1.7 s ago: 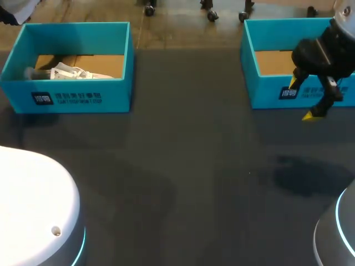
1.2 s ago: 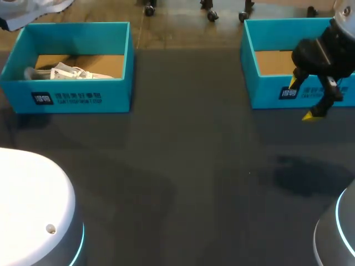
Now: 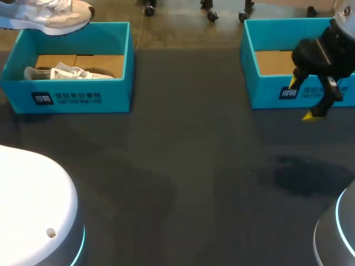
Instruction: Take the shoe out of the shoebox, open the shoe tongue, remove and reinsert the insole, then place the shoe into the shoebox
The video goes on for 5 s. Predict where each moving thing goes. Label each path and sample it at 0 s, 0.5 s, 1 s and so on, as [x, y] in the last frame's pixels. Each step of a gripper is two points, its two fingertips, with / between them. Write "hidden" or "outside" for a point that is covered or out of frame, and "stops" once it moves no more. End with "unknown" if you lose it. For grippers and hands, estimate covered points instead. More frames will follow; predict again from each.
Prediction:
white sneaker with beige toe: [42, 13] [49, 14] [56, 16] [62, 25] [68, 36] [73, 45] [75, 48] [77, 54] [80, 59] stops
robot's left gripper: outside outside [12, 12]/[7, 12] [21, 25]/[15, 24] [27, 36]/[22, 35] [35, 43]/[30, 42] [38, 44]/[32, 43] [40, 52]/[35, 51] [42, 59]/[37, 58] [49, 60]/[35, 58] [54, 46]/[29, 45]

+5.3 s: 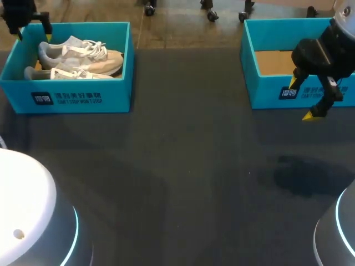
white sneaker with black N logo: [69, 81] [69, 81] [69, 81] [69, 81] [69, 81] [69, 81] [69, 81] [66, 73] [63, 65] [58, 50] [53, 35]
robot's left gripper: [47, 39]/[22, 40] [44, 37]/[18, 37] [40, 52]/[14, 52] [31, 64]/[13, 63] [32, 73]/[17, 72] [35, 78]/[23, 77] [39, 85]/[24, 83] [32, 84]/[28, 83] [21, 71]/[18, 71] [11, 52]/[7, 51] [4, 33]/[1, 32]

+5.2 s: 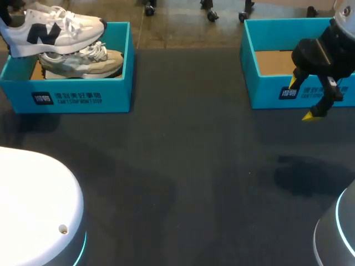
white sneaker with black N logo: [52, 32] [52, 32] [63, 34] [81, 45] [106, 67] [134, 92] [146, 102] [146, 103] [156, 104] [183, 109] [189, 112]
robot's left gripper: [4, 32]/outside [4, 32]/[0, 31] [14, 34]/[10, 33] [27, 47]/[23, 47] [50, 71]/[45, 71] [74, 96]/[69, 95] [82, 102]/[77, 101] [82, 102]/[77, 101] [90, 100]/[85, 99] [115, 107]/[110, 106] [125, 109]/[121, 108]

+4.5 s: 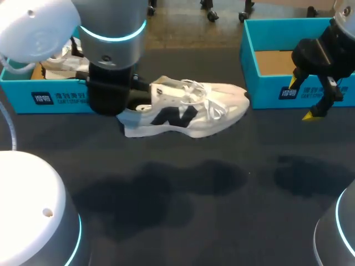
white sneaker with black N logo: [183, 109] [189, 112] [190, 128] [196, 141] [192, 156] [192, 160] [191, 164] [191, 167] stops
robot's left gripper: [115, 107]/[110, 106] [125, 109]/[121, 108] [127, 119]/[122, 118] [140, 136]/[135, 135] [139, 152]/[135, 151] [141, 163]/[137, 162] [146, 165]/[134, 163] [159, 154]/[128, 156] [149, 135]/[119, 146] [126, 129]/[97, 146] [121, 128]/[95, 149]

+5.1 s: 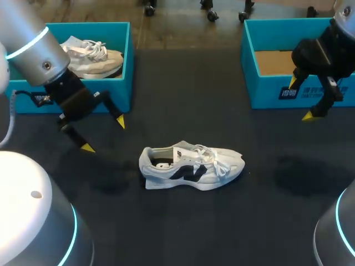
robot's left gripper: [121, 128]/[95, 150] [110, 124]/[88, 148] [91, 121]/[76, 146] [86, 136]/[76, 162] [90, 151]/[82, 176] [94, 153]/[88, 177] [95, 153]/[88, 176] [106, 150]/[101, 175] [113, 151]/[109, 176] [112, 151]/[109, 176] [118, 150]/[116, 176]

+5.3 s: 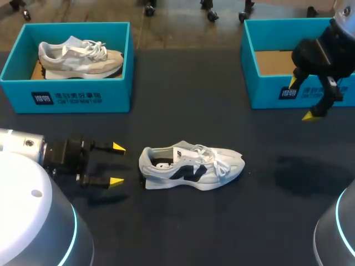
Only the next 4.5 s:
robot's left gripper: [124, 154]/[123, 180] [139, 158]/[137, 184] [148, 158]/[148, 183] [155, 159]/[155, 184] [157, 159]/[159, 183] [158, 158]/[159, 183] [157, 159]/[158, 181] stops
robot's right gripper: [306, 120]/[294, 92] [306, 120]/[294, 92] [306, 120]/[294, 92] [306, 120]/[294, 92] [306, 120]/[294, 92] [306, 120]/[294, 92] [306, 120]/[294, 92] [306, 120]/[294, 92] [306, 120]/[294, 92] [270, 113]/[275, 84]

